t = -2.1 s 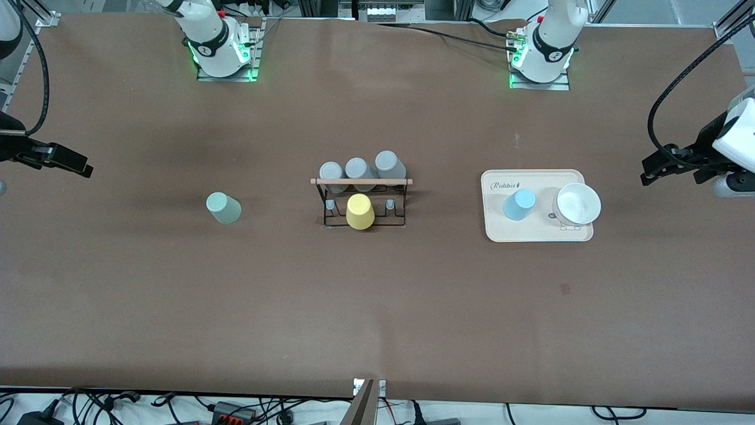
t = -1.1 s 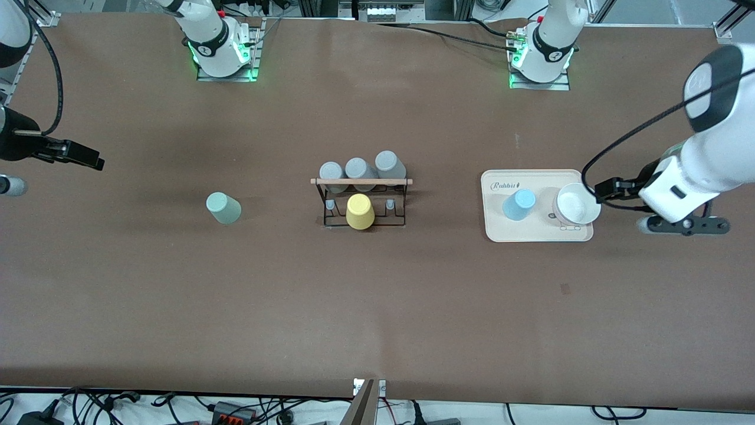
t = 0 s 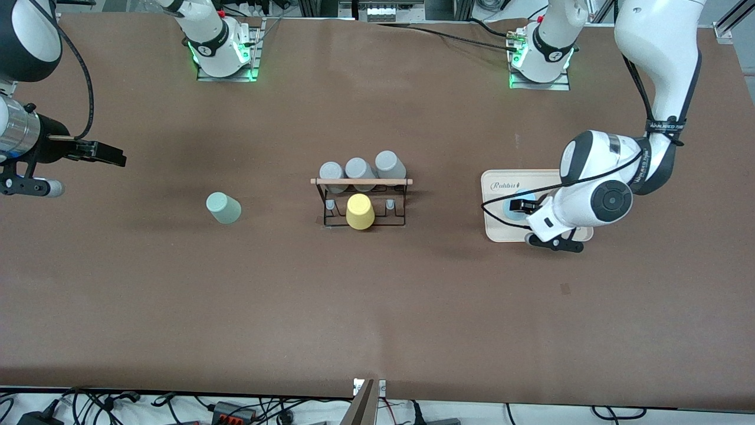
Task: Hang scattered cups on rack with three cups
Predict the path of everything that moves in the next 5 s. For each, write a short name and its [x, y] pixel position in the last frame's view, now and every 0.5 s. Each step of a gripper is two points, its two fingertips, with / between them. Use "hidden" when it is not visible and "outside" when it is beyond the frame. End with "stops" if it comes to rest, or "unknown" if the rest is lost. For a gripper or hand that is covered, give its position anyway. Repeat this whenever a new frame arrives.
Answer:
robot's left gripper: [517, 209]/[549, 214] [514, 202]/[545, 206] [508, 199]/[538, 203] [505, 199]/[535, 201] [507, 199]/[533, 201] [513, 209]/[535, 210] [506, 217]/[531, 219] [450, 205]/[476, 208] [419, 201]/[446, 202] [395, 198]/[421, 198] [380, 189]/[405, 190]
robot's right gripper: [80, 156]/[123, 162] [80, 158]/[122, 163] [81, 158]/[123, 163] [82, 157]/[123, 163] [82, 157]/[124, 162] [83, 155]/[125, 161] [90, 156]/[131, 161] [108, 167]/[147, 171] [156, 192]/[192, 192] [183, 204]/[217, 201] [193, 206]/[225, 203]

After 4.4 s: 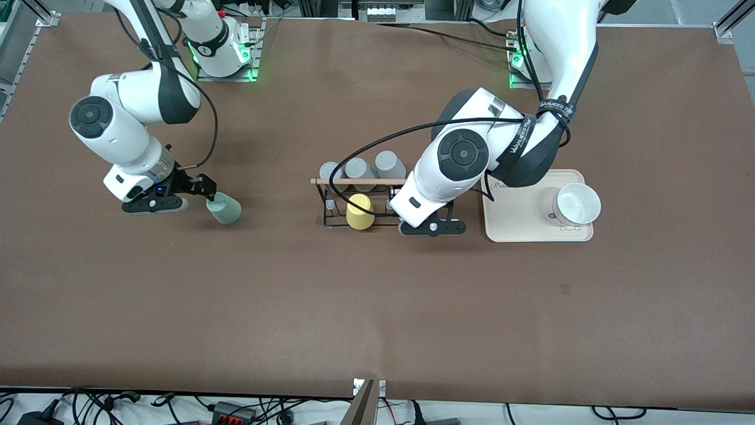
mint green cup: [223, 208] [223, 208] [223, 208] [223, 208] [223, 208] [223, 208] [212, 207] [206, 208] [249, 212] [301, 212] [325, 210]
robot's left gripper: [401, 200]/[427, 200] [383, 190]/[409, 191] [381, 191]/[405, 192] [376, 194]/[400, 195] [377, 197]/[403, 197] [385, 198]/[421, 197] [476, 231]/[516, 224] [557, 237]/[602, 233] [630, 220]/[680, 220] [657, 200]/[705, 197] [658, 188]/[707, 186]
robot's right gripper: [176, 201]/[210, 199] [191, 206]/[223, 203] [195, 205]/[227, 203] [201, 207]/[232, 205] [203, 207]/[233, 205] [209, 207]/[231, 206] [203, 207]/[225, 206] [177, 203]/[204, 204] [234, 204]/[261, 208] [285, 205]/[312, 206] [308, 203]/[334, 203]

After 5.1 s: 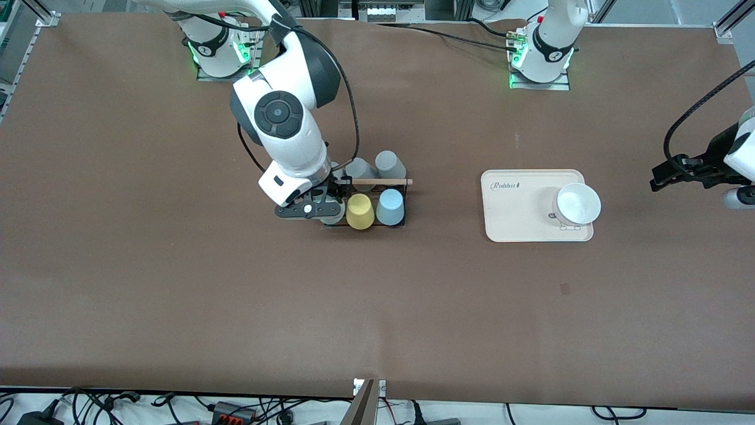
robot's left gripper: [654, 187]/[703, 184] [648, 188]/[695, 186] [646, 188]/[693, 186] [650, 184]/[698, 182] [646, 180]/[694, 179] [645, 177]/[694, 176] [645, 179]/[693, 178] [644, 180]/[693, 179] [644, 186]/[692, 185] [642, 188]/[690, 187] [636, 184]/[684, 184]
robot's right gripper: [313, 201]/[338, 201] [319, 197]/[343, 196] [318, 198]/[343, 197] [320, 202]/[343, 201] [319, 206]/[342, 205] [313, 205]/[347, 204] [297, 199]/[334, 199] [191, 189]/[232, 197] [39, 172]/[79, 187] [42, 163]/[87, 171] [54, 162]/[98, 169]

